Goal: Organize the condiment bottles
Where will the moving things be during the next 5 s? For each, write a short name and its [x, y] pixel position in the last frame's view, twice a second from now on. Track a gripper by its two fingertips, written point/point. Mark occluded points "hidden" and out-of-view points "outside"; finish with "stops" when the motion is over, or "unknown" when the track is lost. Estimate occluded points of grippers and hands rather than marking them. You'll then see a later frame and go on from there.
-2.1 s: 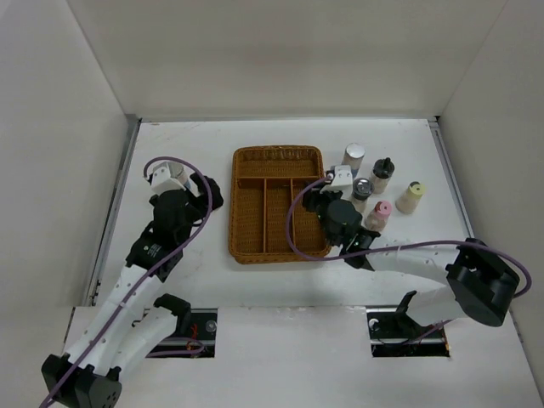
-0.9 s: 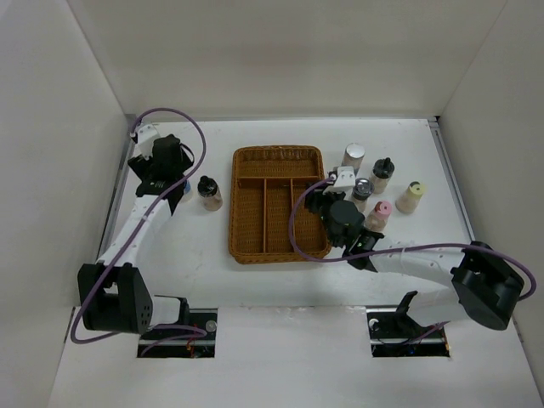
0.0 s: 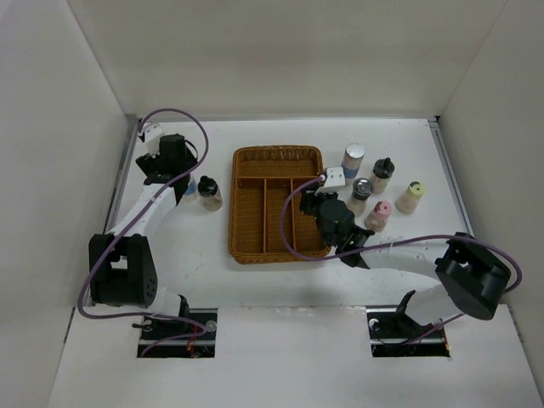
blue-label shaker with silver lid: [186, 182] [187, 182] [187, 182] hidden [247, 143] [251, 151] [252, 157] stops
robot's left gripper: [163, 171]/[183, 158] [174, 175]/[193, 164] [177, 176]/[192, 168] [188, 123]/[205, 115] [240, 136]/[256, 132] [243, 152]/[259, 149] [238, 151]/[264, 145] [211, 132]/[240, 121] [231, 214]/[257, 211] [254, 225]/[277, 231] [242, 219]/[265, 224]
robot's right gripper: [302, 186]/[314, 185] [301, 186]/[313, 184] [300, 187]/[312, 185] [300, 187]/[312, 185] [317, 178]/[333, 179] [316, 179]/[334, 180] [314, 179]/[336, 180] [325, 176]/[332, 177] [355, 133]/[382, 141] [342, 148]/[369, 151] [344, 147]/[366, 150]

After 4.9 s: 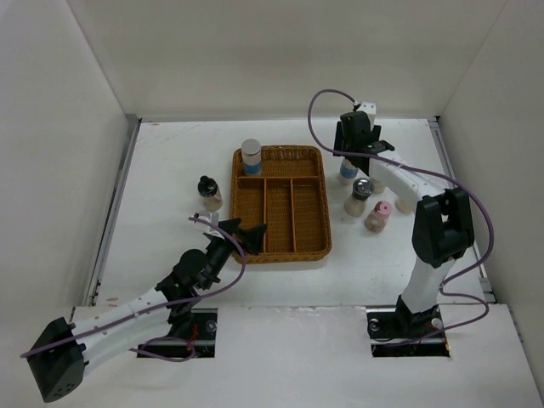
blue-label shaker with silver lid: [352, 162] [345, 160] [299, 139] [284, 159] [275, 159] stops
grinder jar with dark clear lid: [359, 196] [359, 196] [359, 196] [359, 196] [359, 196] [359, 196] [359, 196] [359, 196] [359, 196] [354, 179] [324, 146]
robot's left gripper: [242, 219]/[266, 224] [238, 217]/[261, 221] [230, 215]/[253, 216] [229, 216]/[252, 216] [229, 217]/[252, 216] [228, 216]/[251, 217] [229, 219]/[252, 219] stops
robot's right gripper: [343, 147]/[366, 150] [346, 144]/[366, 147] [299, 116]/[321, 115] [276, 147]/[295, 144] [269, 148]/[289, 146] [279, 140]/[306, 138] [345, 170]/[374, 173] [350, 185]/[380, 188] [350, 182]/[374, 185] [350, 168]/[372, 171] [315, 125]/[337, 125]

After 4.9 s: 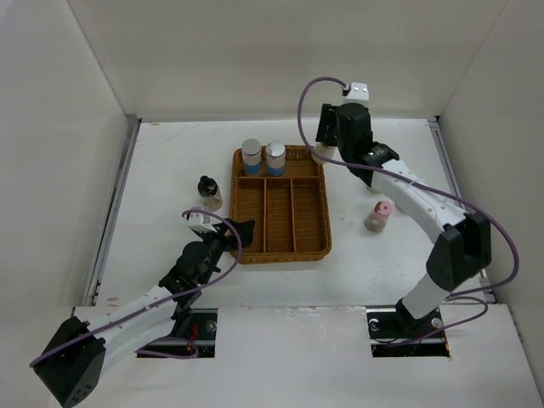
grinder jar with dark clear lid: [326, 145] [310, 155] [303, 160] stops
black-capped bottle of tan spice: [210, 193] [210, 193] [210, 193] [210, 193] hidden hidden hidden hidden hidden hidden [247, 193]
robot's left gripper: [232, 222]/[254, 220] [233, 222]/[255, 221] [239, 220]/[263, 218] [246, 206]/[263, 206] [201, 192]/[217, 186] [198, 189]/[218, 182] [204, 188]/[219, 183] [227, 179]/[245, 177] [243, 189]/[260, 189] [242, 184]/[263, 183] [241, 192]/[262, 192]
robot's right gripper: [321, 125]/[343, 126] [300, 142]/[320, 141] [292, 143]/[316, 142] [314, 151]/[339, 151] [315, 186]/[323, 185] [307, 186]/[318, 185] [306, 187]/[318, 186] [305, 185]/[319, 185] [305, 184]/[320, 183] [305, 186]/[327, 185] [329, 178]/[337, 179]

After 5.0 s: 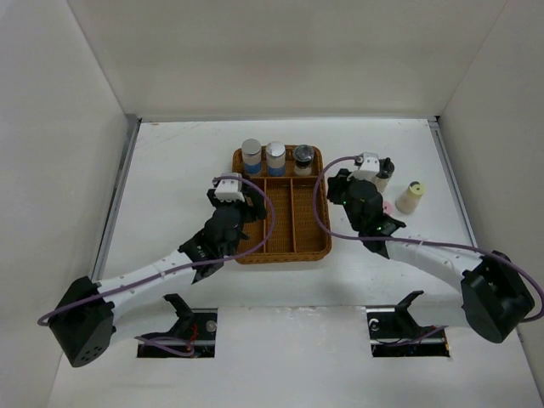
black-capped bottle of white spice: [381, 175] [381, 175] [381, 175] [378, 174] [376, 159] [303, 191] [274, 189] [276, 189] [279, 194] stops
robot's left gripper: [241, 192]/[262, 192] [264, 215]/[281, 219] [268, 218]/[284, 223] [267, 216]/[283, 221] [262, 215]/[278, 219] [243, 207]/[257, 208] [234, 210]/[248, 210] [236, 212]/[251, 213] [236, 213]/[251, 213] [238, 215]/[253, 215] [241, 216]/[257, 217]
robot's right gripper: [329, 178]/[337, 179] [364, 162]/[389, 170] [373, 161]/[398, 169] [374, 162]/[393, 168] [373, 151]/[394, 158] [293, 190]/[314, 188] [265, 176]/[286, 175] [272, 178]/[293, 177] [270, 184]/[293, 183] [325, 182]/[333, 184] [374, 198]/[399, 209]

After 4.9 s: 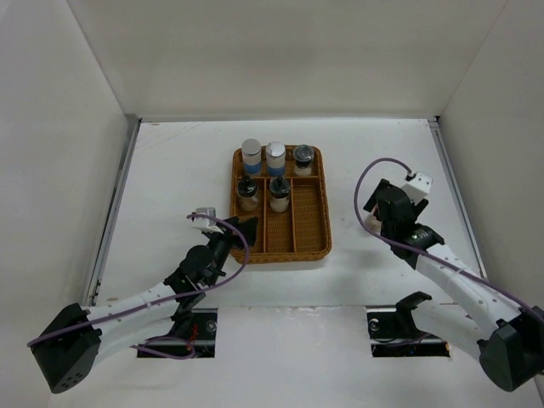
pink-capped bottle: [378, 216] [379, 215] [352, 188] [313, 185] [305, 189] stops
yellow-capped bottle: hidden [411, 197] [411, 197] [411, 197] [411, 197] hidden [411, 197] [409, 196] [364, 184] [312, 210] [309, 222]
robot's left gripper: [241, 216]/[256, 217] [242, 216]/[258, 216] [241, 215]/[258, 216] [240, 215]/[258, 215] [242, 215]/[259, 215] [227, 211]/[243, 209] [196, 225]/[210, 212] [195, 229]/[206, 214] stops
robot's right gripper: [375, 197]/[400, 209] [378, 205]/[394, 212] [356, 183]/[373, 188] [308, 175]/[325, 175] [297, 182]/[318, 181] [365, 147]/[393, 158] [407, 173]/[432, 189] [409, 184]/[423, 193] [365, 173]/[381, 179] [309, 206]/[325, 206] [302, 216]/[321, 215]

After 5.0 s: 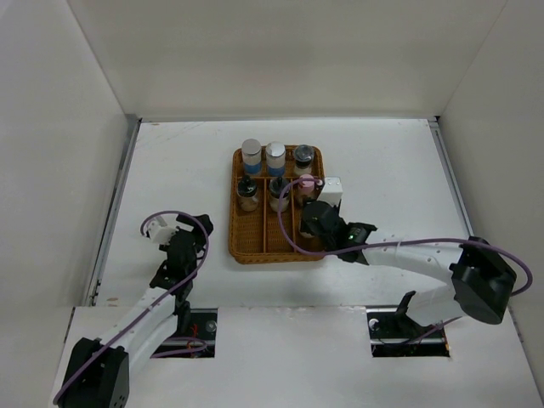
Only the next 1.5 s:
robot's right gripper: [304, 216]/[321, 215] [331, 184]/[360, 192] [352, 178]/[377, 190] [344, 178]/[368, 190]

